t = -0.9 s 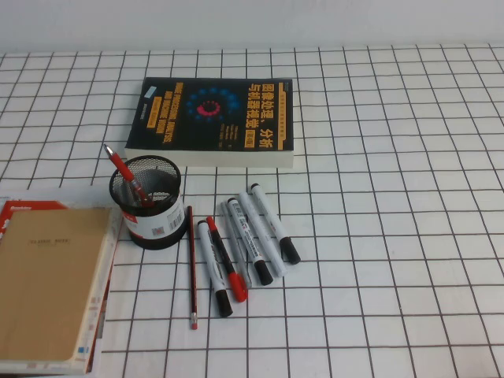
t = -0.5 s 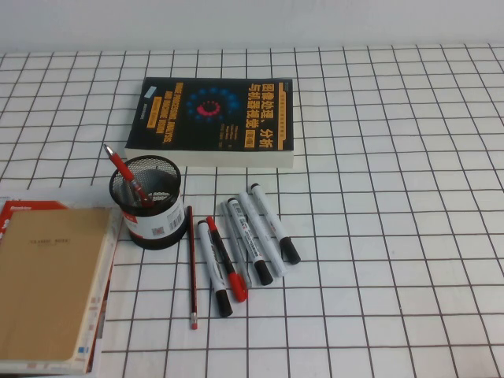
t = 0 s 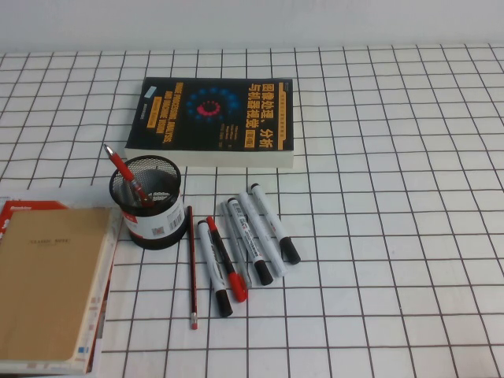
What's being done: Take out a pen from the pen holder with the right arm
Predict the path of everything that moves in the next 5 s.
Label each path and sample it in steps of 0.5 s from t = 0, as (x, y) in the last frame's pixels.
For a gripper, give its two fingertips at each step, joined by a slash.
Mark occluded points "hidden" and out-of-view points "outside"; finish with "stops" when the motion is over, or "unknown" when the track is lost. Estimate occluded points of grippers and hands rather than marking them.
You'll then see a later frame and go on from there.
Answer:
red retractable pen: (132, 183) (132, 183) (132, 183) (132, 183) (132, 183) (132, 183) (132, 183) (132, 183) (133, 183) (135, 177) (152, 160)
black robot gripper: outside outside outside outside (443, 220)/(443, 202) (236, 218)/(237, 189) (100, 210)/(101, 174) (89, 194)/(91, 157) (94, 189)/(99, 154) (95, 183)/(107, 148) (101, 158)/(118, 124)

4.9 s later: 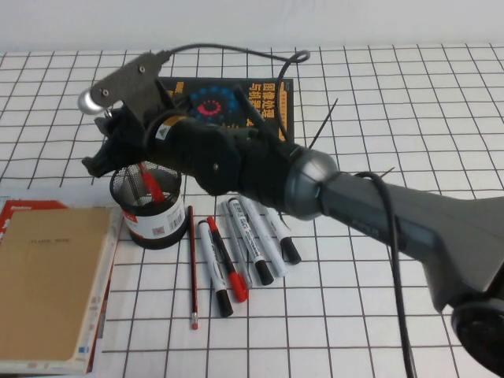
red retractable pen: (135, 159) (221, 164) (273, 178) (278, 205) (281, 226) stops
white marker with black cap: (276, 224) (276, 224) (274, 224) (270, 226) (267, 227) stops
black robot gripper: (86, 165)/(100, 124) (160, 134)/(191, 124) (211, 127)/(249, 137) (226, 153)/(257, 169) (243, 172)/(269, 191) (269, 160)/(293, 176) (337, 196)/(358, 216) (427, 231)/(450, 274) outside outside outside

